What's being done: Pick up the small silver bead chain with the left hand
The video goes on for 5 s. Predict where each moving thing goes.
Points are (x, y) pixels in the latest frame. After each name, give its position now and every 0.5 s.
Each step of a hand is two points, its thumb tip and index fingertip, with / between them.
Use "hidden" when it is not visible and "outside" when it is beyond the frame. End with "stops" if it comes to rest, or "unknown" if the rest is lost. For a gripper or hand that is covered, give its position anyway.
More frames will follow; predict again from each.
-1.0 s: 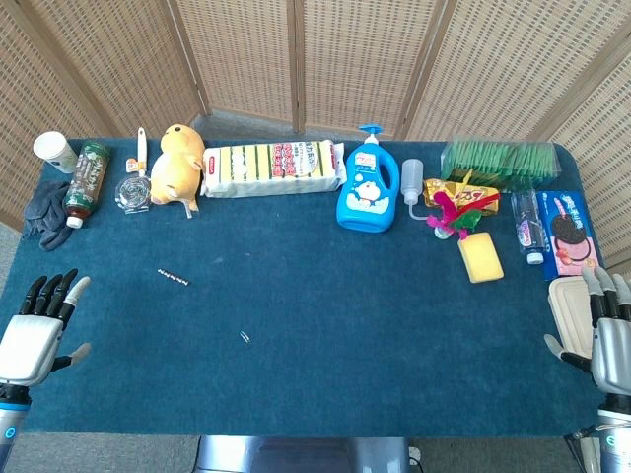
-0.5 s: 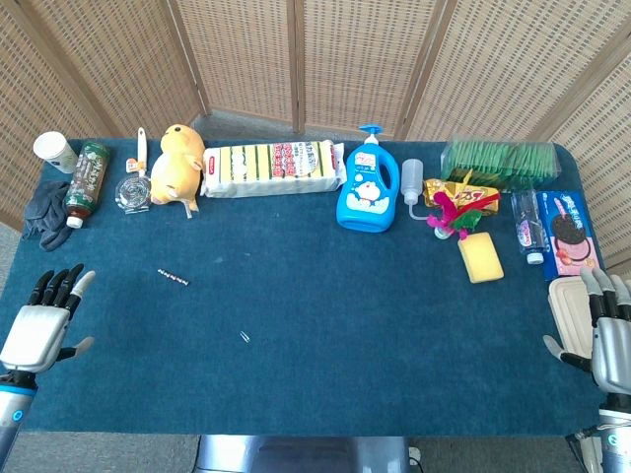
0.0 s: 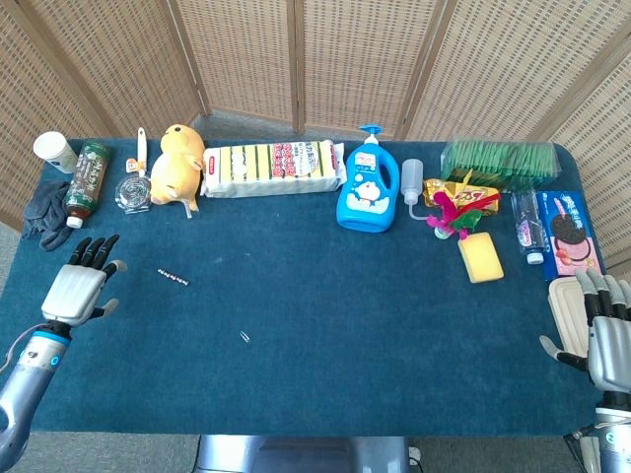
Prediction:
small silver bead chain: (174, 277) (174, 277) (174, 277) (174, 277) (174, 277) (174, 277) (174, 277) (174, 277) (176, 277) (186, 276) (204, 286)
left hand: (117, 302)/(125, 268) (136, 282)/(143, 258) (148, 282)/(156, 263) (157, 280)/(162, 266) (162, 279)/(167, 267) (163, 277)/(167, 268) (163, 276)/(167, 267) (164, 276)/(167, 268) (164, 275)/(168, 267) (175, 273)/(179, 266) (198, 283)/(203, 277)

